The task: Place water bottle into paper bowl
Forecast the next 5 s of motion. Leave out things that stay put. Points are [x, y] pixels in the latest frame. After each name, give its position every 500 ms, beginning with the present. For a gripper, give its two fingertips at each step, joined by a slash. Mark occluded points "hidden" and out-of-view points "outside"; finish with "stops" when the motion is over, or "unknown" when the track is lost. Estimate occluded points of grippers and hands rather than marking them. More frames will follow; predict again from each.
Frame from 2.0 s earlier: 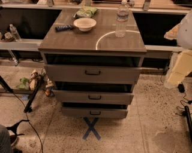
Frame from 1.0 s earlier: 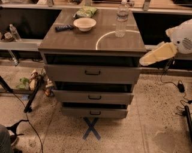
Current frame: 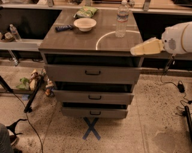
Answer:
clear plastic water bottle: [122, 19] [122, 19] [122, 19] [122, 19] [122, 19] [122, 19] [122, 19] [122, 18] [120, 17] [109, 9] [98, 3]
robot gripper with yellow fingers: [132, 51]/[154, 39] [125, 42]/[145, 33] [119, 34]/[137, 27] [115, 28]/[131, 22] [113, 26]/[129, 20] [110, 23]/[127, 17] [110, 20]/[127, 15] [111, 18]/[127, 13] [113, 16]/[125, 14] [103, 9]/[114, 7] [92, 1]/[103, 0]

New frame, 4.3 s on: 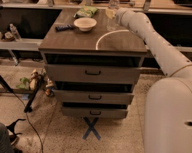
clear plastic water bottle: [113, 12] [102, 5] [94, 3] [87, 2] [84, 5] [84, 9] [84, 10] stops
robot gripper with yellow fingers: [107, 11]/[118, 10] [96, 4]/[106, 3] [87, 1]/[98, 0] [80, 1]/[92, 0] [76, 4]/[89, 3] [76, 8]/[88, 7] [76, 10]/[88, 8] [76, 11]/[89, 8] [74, 12]/[90, 7] [76, 12]/[93, 6] [89, 9]/[104, 4]

